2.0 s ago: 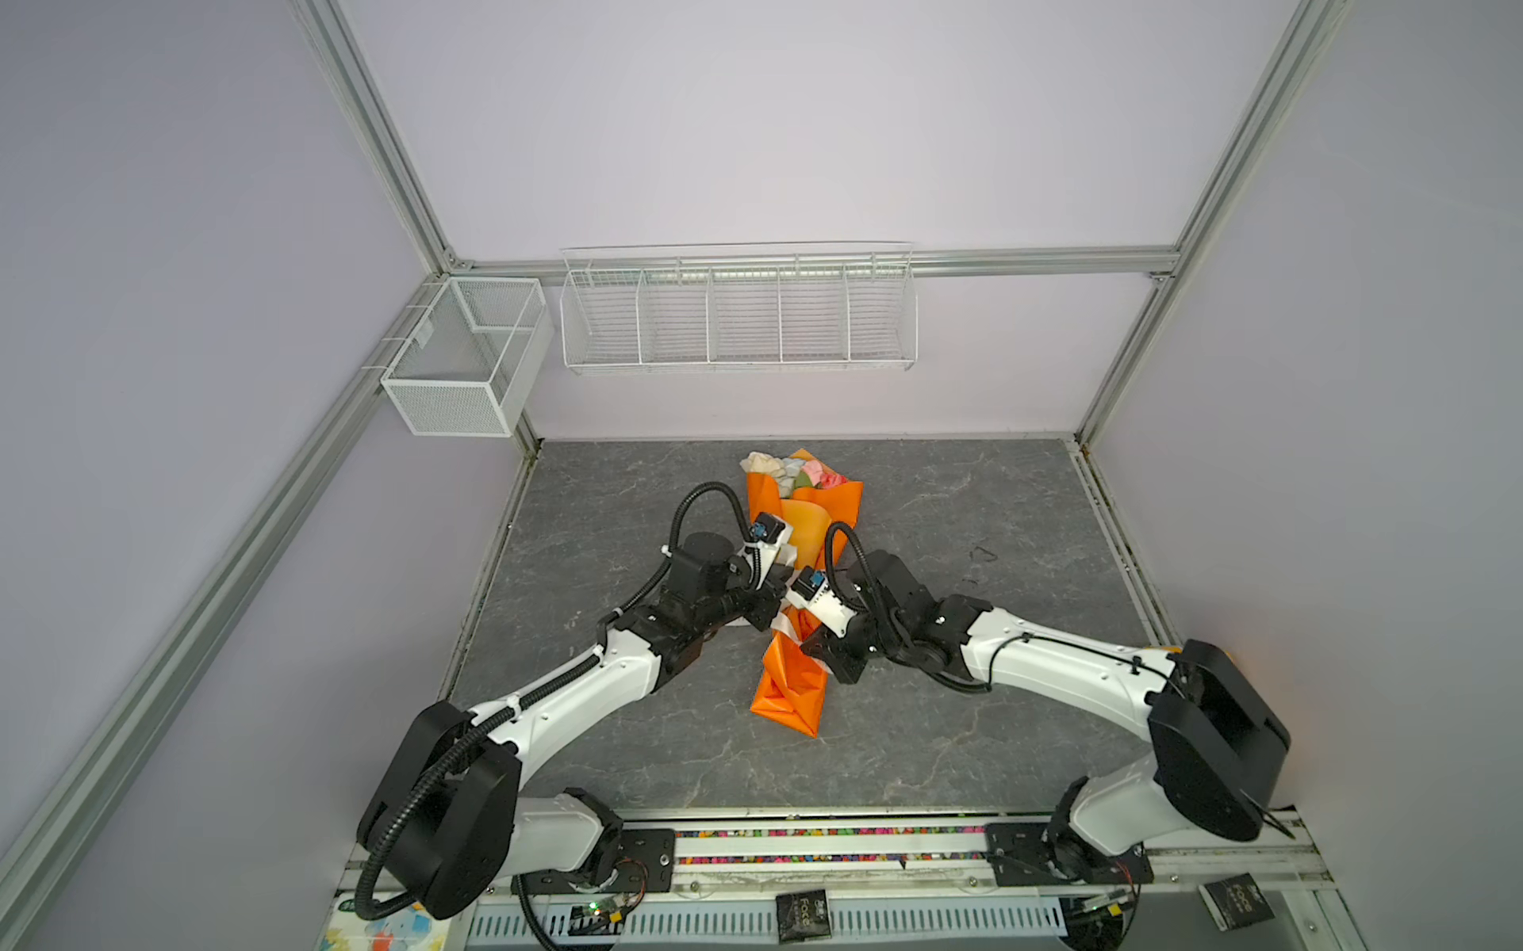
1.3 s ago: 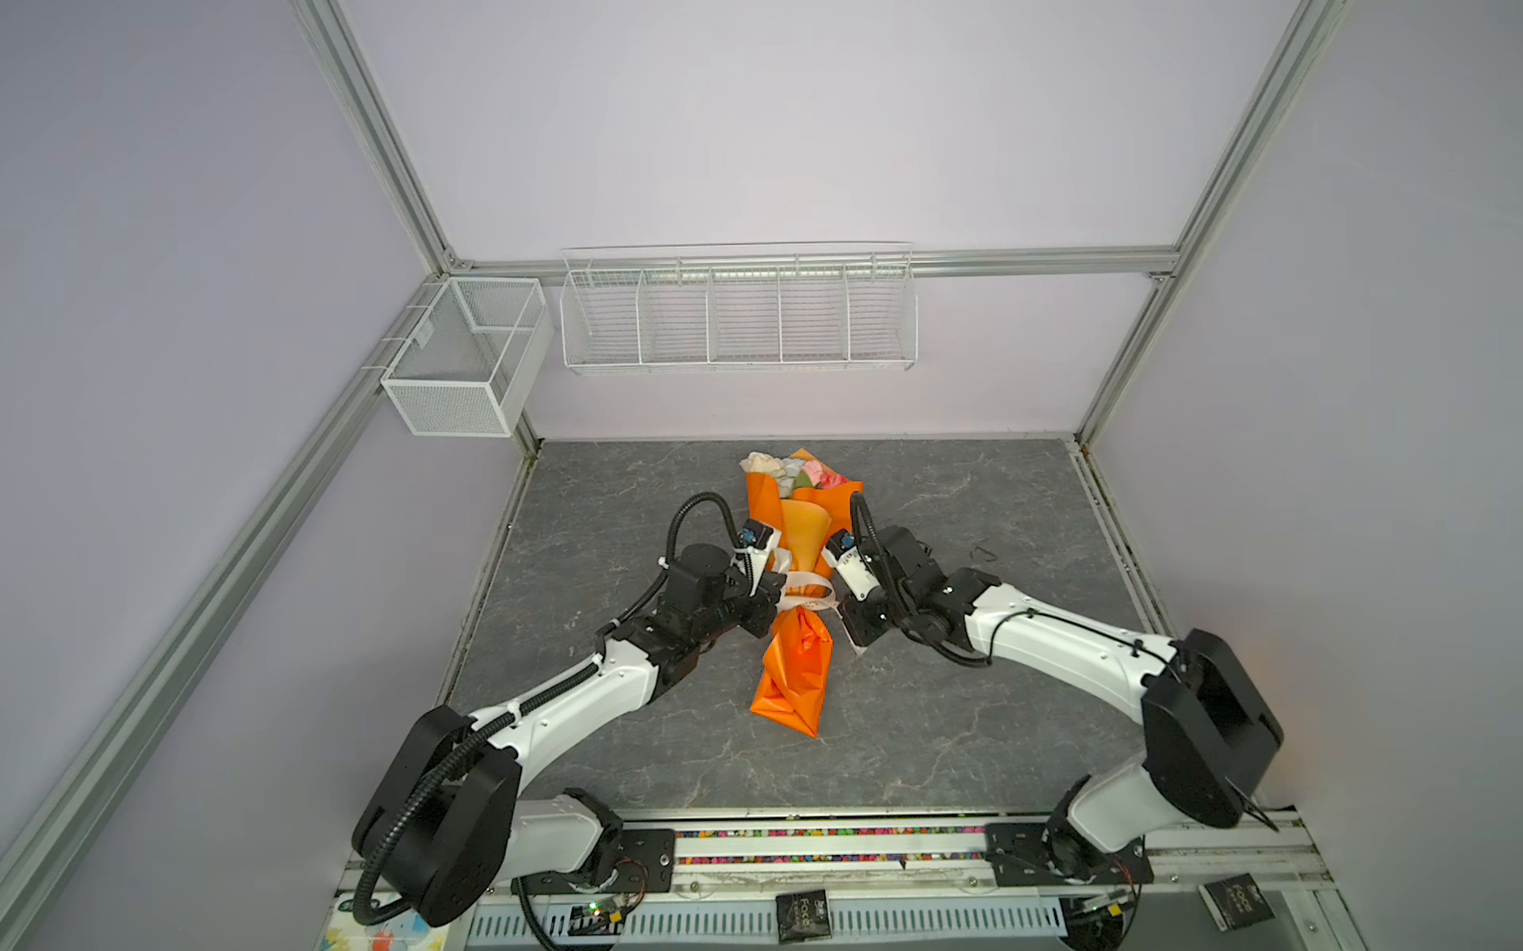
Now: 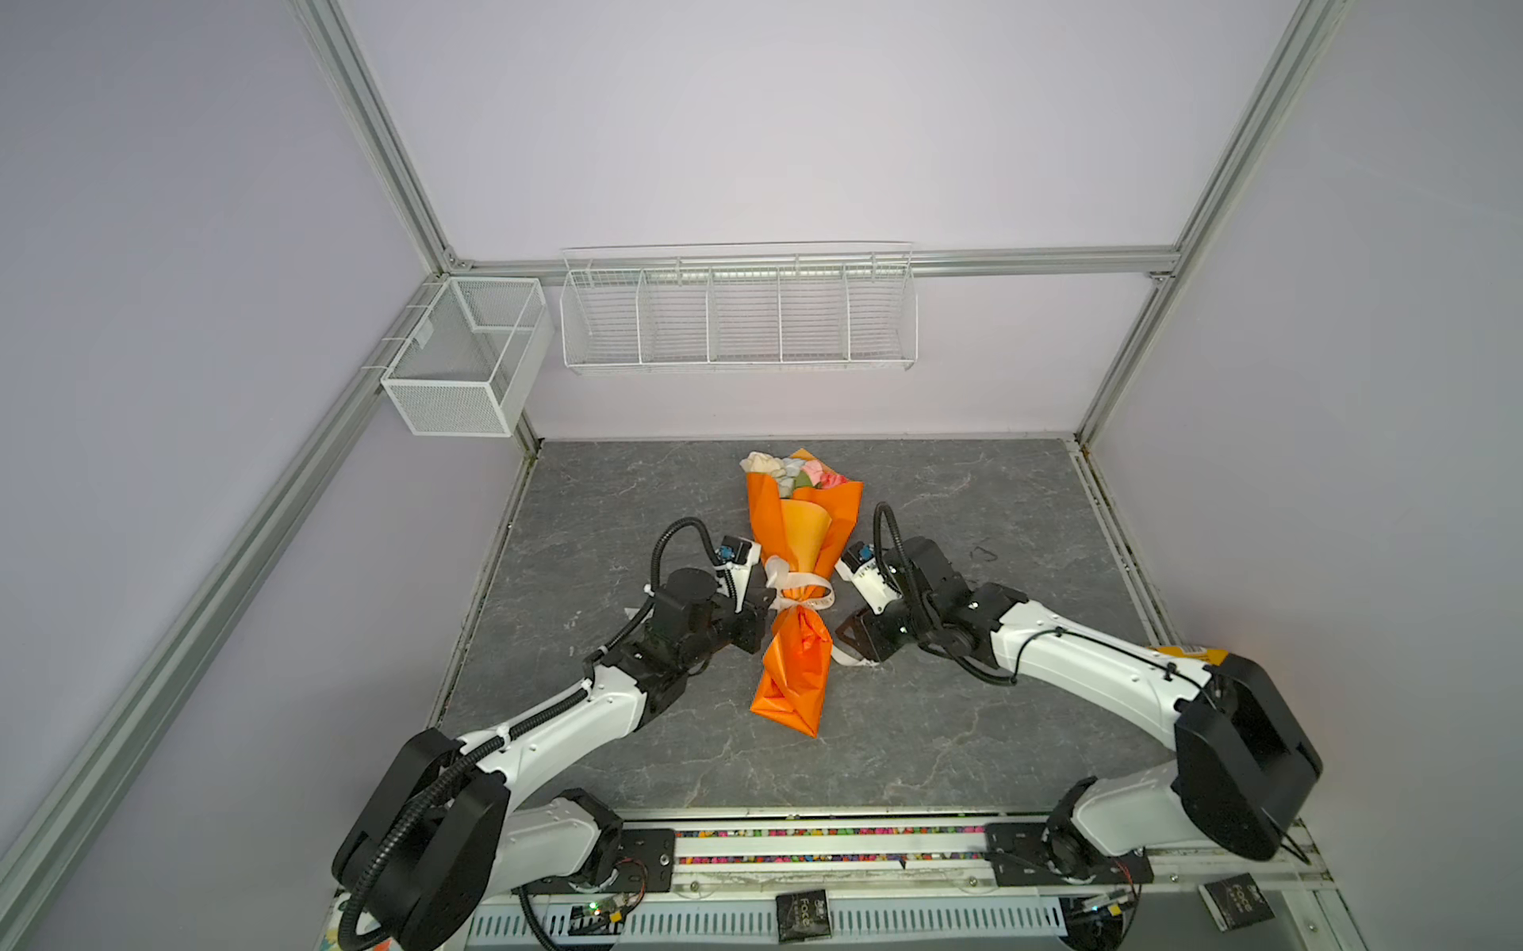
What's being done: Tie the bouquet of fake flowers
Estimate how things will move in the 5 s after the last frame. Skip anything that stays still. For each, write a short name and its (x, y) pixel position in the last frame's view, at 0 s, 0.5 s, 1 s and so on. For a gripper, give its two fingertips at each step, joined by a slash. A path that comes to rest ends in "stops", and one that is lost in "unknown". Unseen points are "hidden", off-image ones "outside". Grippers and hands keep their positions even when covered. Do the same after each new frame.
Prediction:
left gripper: (776, 611)/(771, 618) (776, 611)/(771, 618) (776, 611)/(771, 618) (770, 614)/(767, 623) (753, 619)/(756, 635) (739, 613)/(744, 630) (757, 580)/(754, 598) (799, 561)/(789, 574) (814, 582)/(806, 591) stops
right gripper: (833, 632)/(840, 642) (808, 613)/(815, 623) (810, 606)/(816, 616) (822, 599)/(826, 609) (827, 599)/(832, 609) (816, 600)/(821, 609) stops

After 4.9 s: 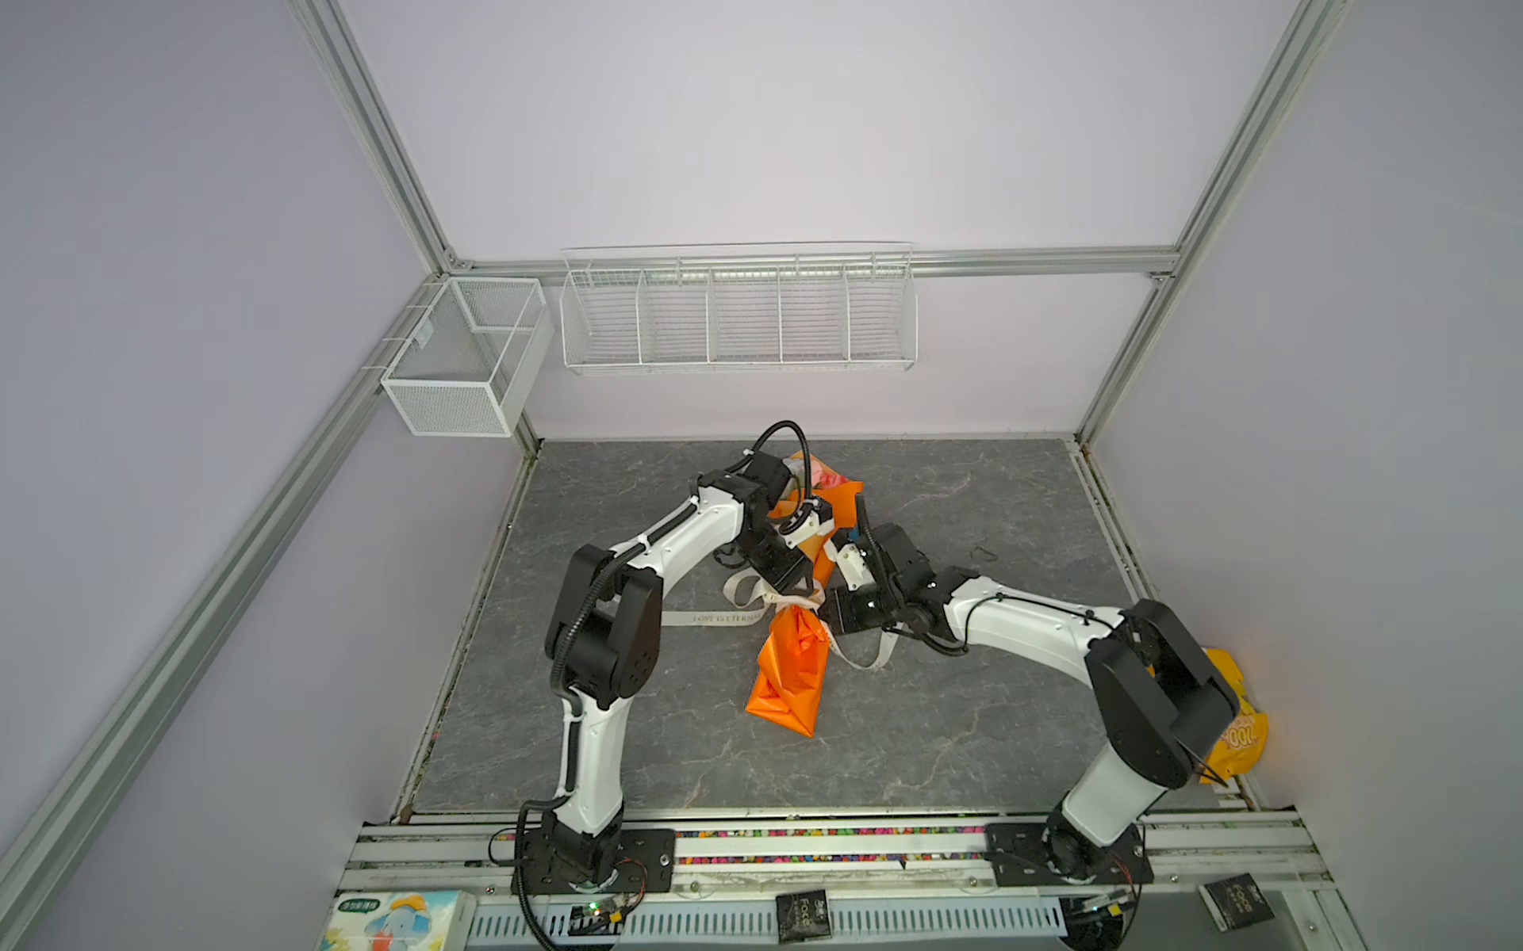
left gripper: (816, 590)/(809, 594) (815, 582)/(807, 586) (814, 577)/(807, 582) (815, 577)/(808, 582) (816, 576)/(809, 582) (816, 577)/(809, 582) (819, 579)/(812, 584) (820, 569)/(811, 576) (800, 538)/(790, 548) (791, 533)/(782, 541) (807, 555)/(798, 563)
right gripper: (816, 609)/(821, 618) (816, 605)/(821, 615) (813, 601)/(818, 611) (806, 597)/(811, 607) (800, 592)/(805, 603) (798, 587)/(805, 599) (805, 585)/(811, 597) (806, 576)/(811, 590) stops

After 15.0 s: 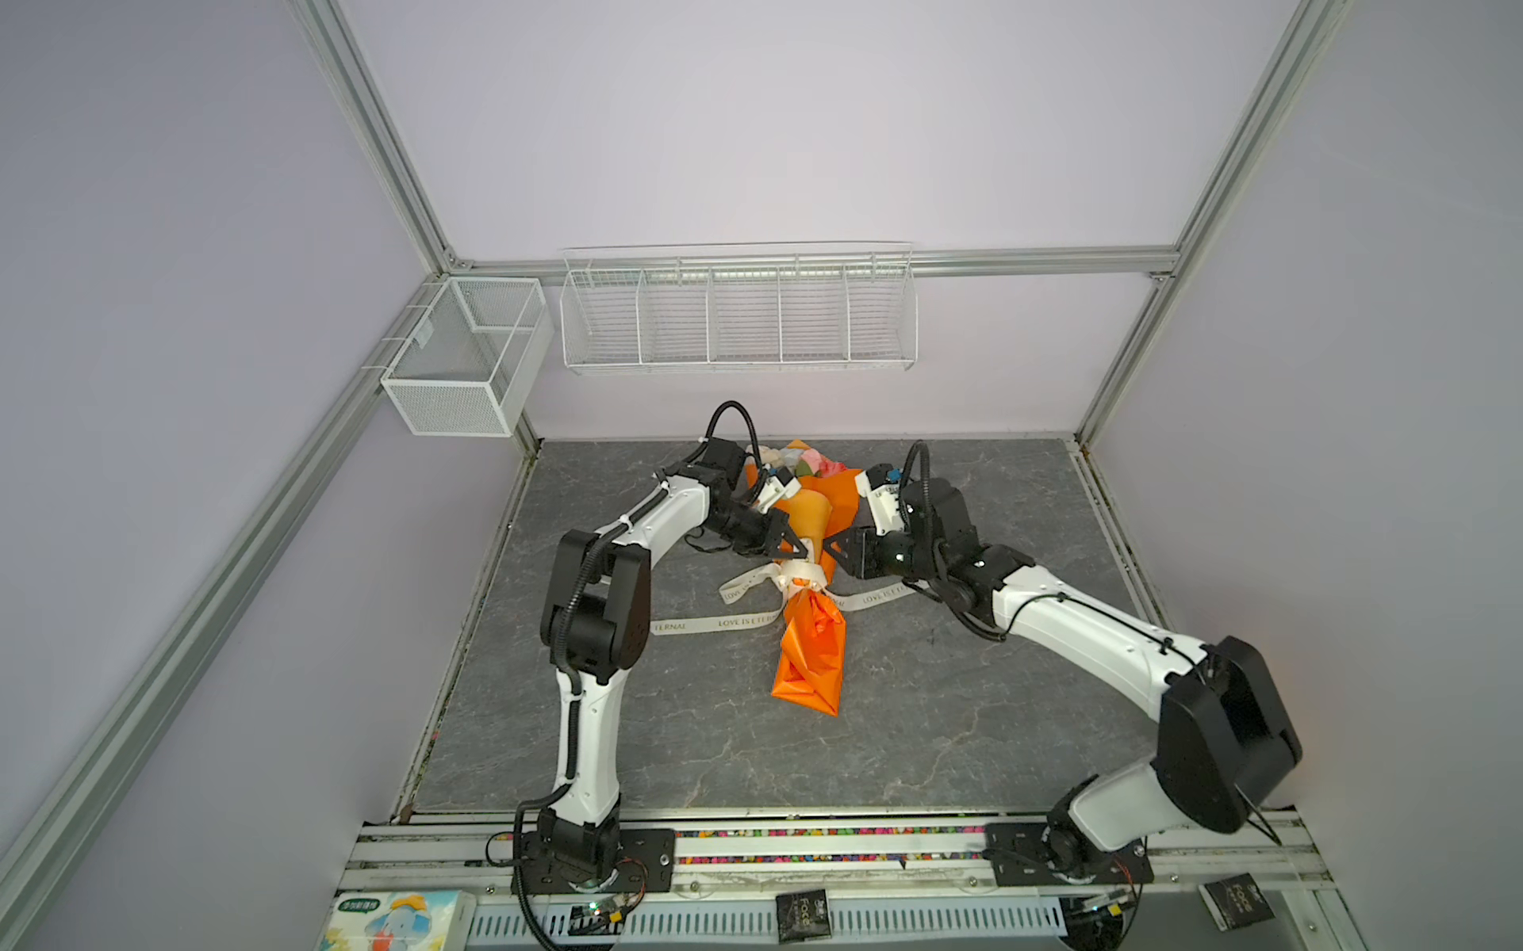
right gripper: (826, 544)/(840, 568) (728, 585)/(745, 609) (692, 603)/(700, 624) (690, 604)/(699, 625) (708, 608)/(715, 631) (752, 610)/(760, 637) (760, 589)/(765, 620) (766, 597)/(771, 628) (750, 592)/(757, 623) (750, 585)/(752, 616) (760, 585)/(754, 610)

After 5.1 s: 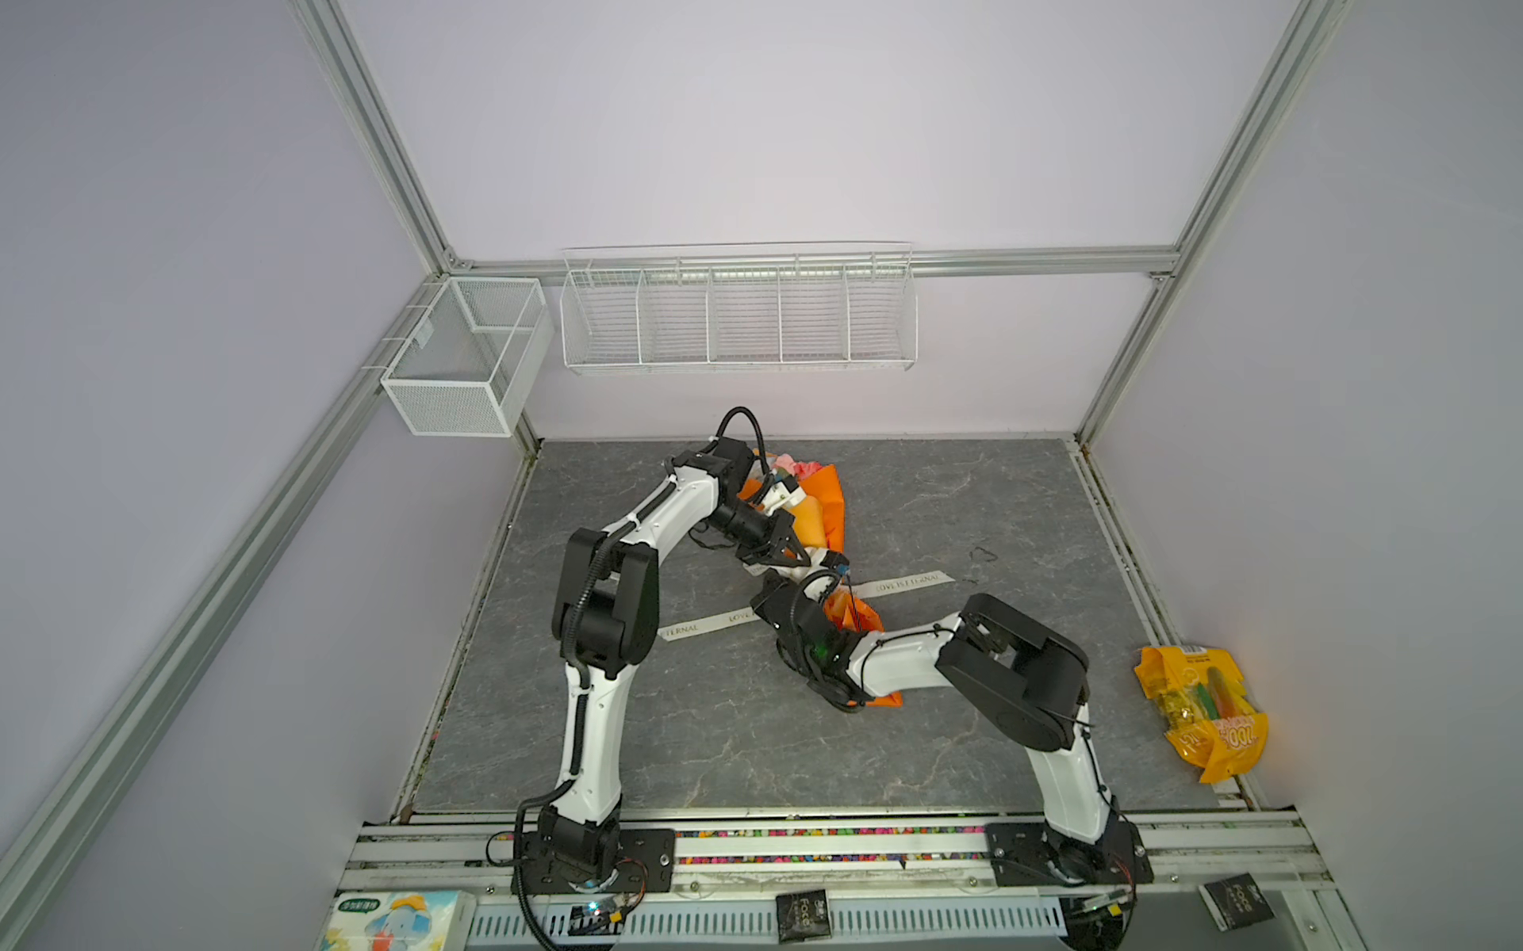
orange-wrapped flower bouquet: (821, 573) (821, 573) (821, 573) (821, 573) (821, 572) (821, 571) (817, 592) (818, 599) (825, 606) (833, 616) (835, 618)
white printed ribbon: (800, 592) (800, 597) (800, 592) (801, 592) (802, 592) (802, 592) (794, 606) (794, 618) (800, 631) (807, 643) (809, 649)
left gripper: (804, 559)/(797, 563) (807, 561)/(800, 566) (807, 561)/(800, 566) (807, 561)/(800, 566) (807, 561)/(800, 566) (807, 561)/(800, 566) (805, 569)/(798, 574) (810, 580)/(803, 585) stops
right gripper: (761, 585)/(754, 609) (771, 594)/(766, 621) (762, 605)/(766, 631) (758, 592)/(758, 614) (761, 586)/(759, 603) (766, 590)/(764, 602) (782, 611)/(782, 623) (802, 625)/(804, 635) (822, 630)/(827, 638) (842, 634)/(848, 639) (850, 632)/(866, 642)

